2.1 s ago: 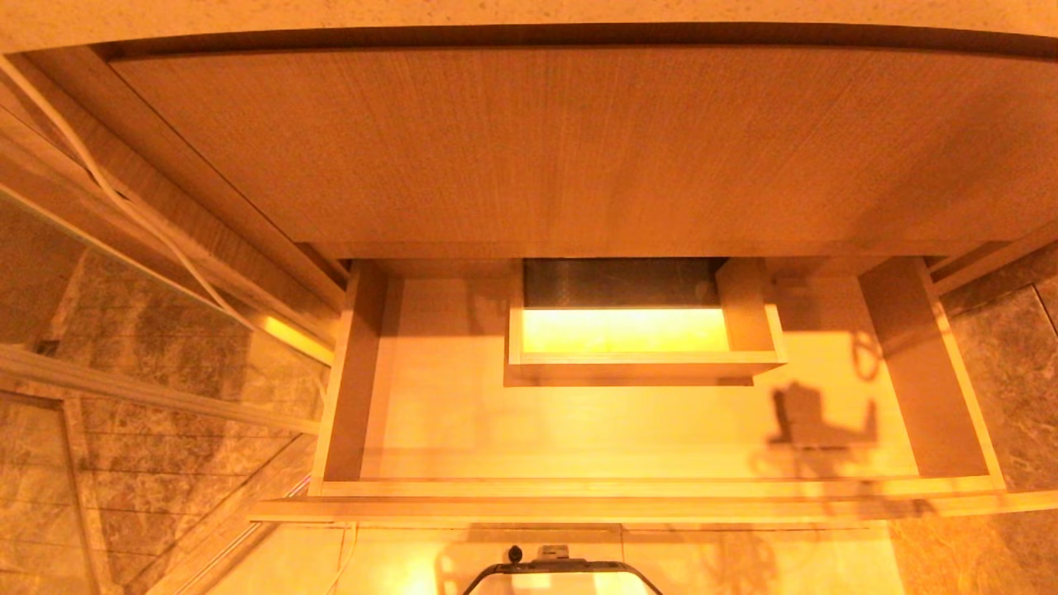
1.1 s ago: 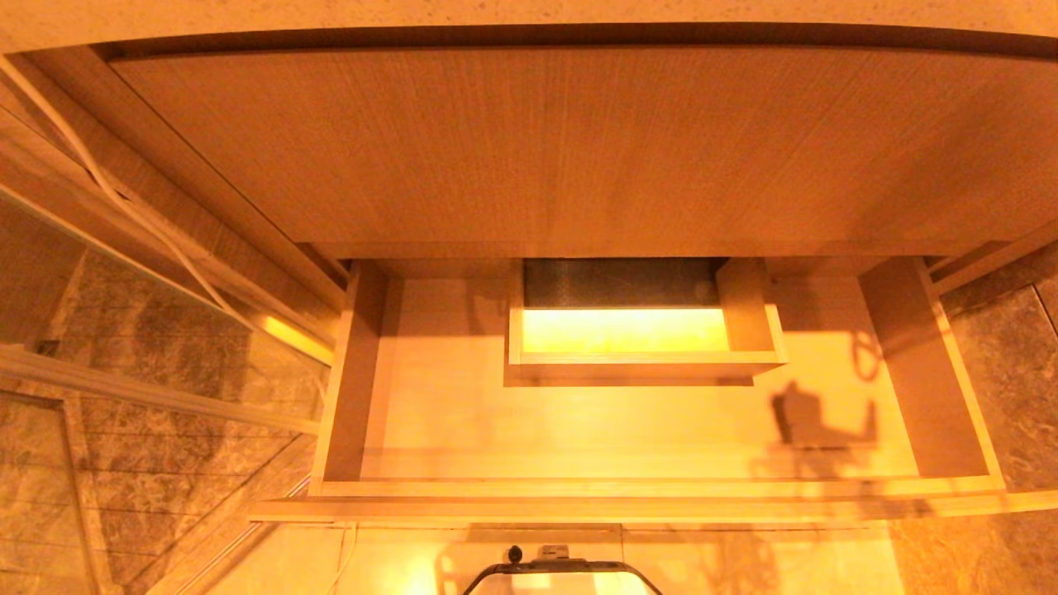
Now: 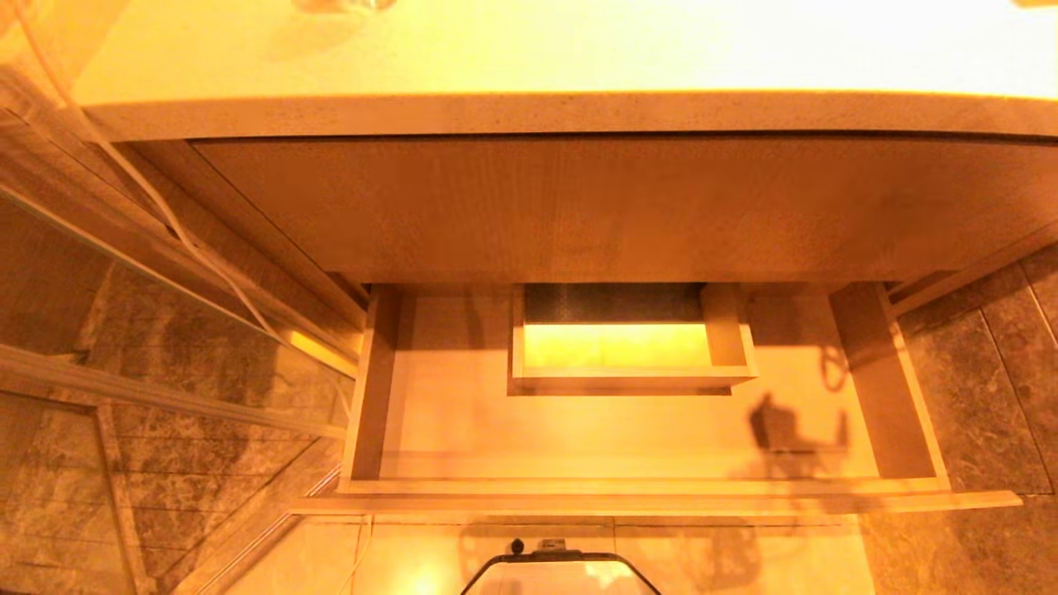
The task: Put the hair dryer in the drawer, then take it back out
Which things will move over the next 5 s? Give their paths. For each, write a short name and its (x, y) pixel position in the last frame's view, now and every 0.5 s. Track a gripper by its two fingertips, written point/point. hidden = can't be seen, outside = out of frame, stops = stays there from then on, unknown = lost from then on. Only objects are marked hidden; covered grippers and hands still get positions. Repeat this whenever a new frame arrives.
robot's right gripper: outside outside outside outside outside outside (1047, 122)/outside outside outside outside outside

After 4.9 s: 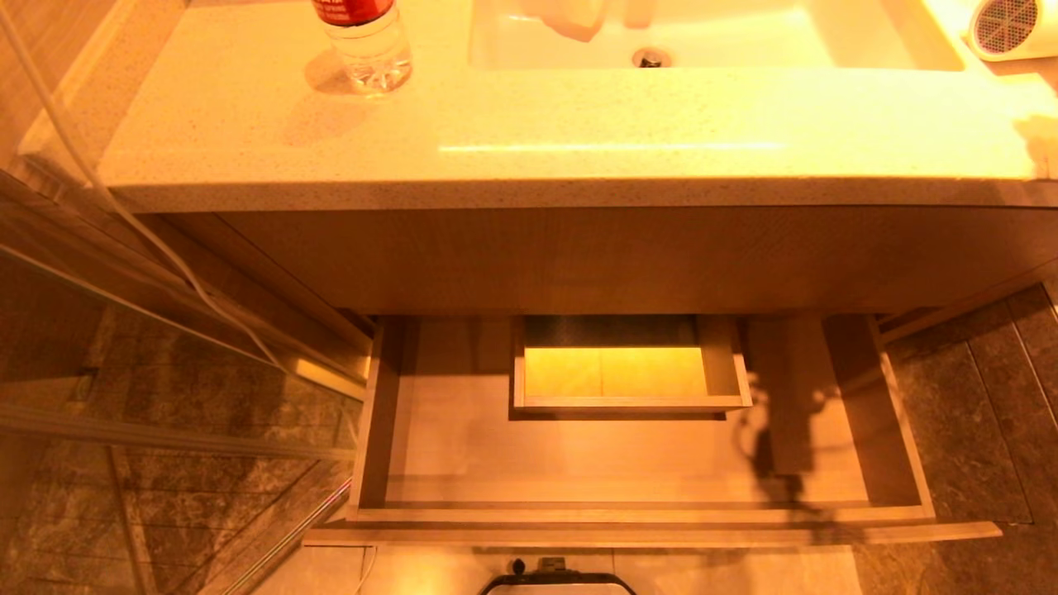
robot's right gripper: outside outside outside (1048, 135)/outside (1055, 133)/outside outside (1050, 122)/outside stops

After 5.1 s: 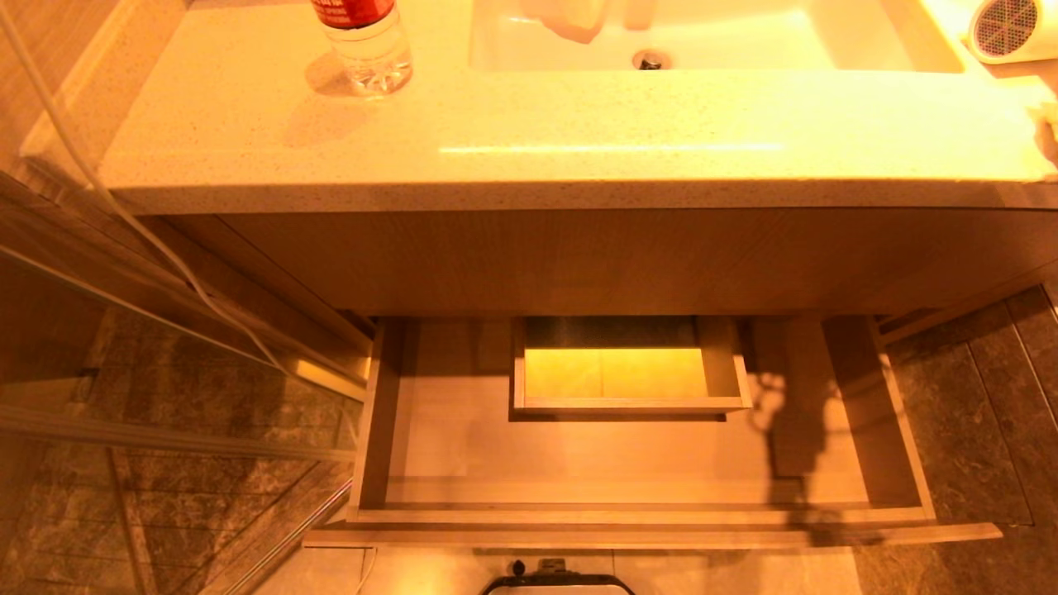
white hair dryer: (1020, 28) (1020, 28) (1020, 28) (1018, 28) (1017, 29) (1030, 48) (1041, 64) stops
robot's right gripper: (1051, 118)/outside (1053, 115)/outside outside outside outside outside outside outside outside outside outside

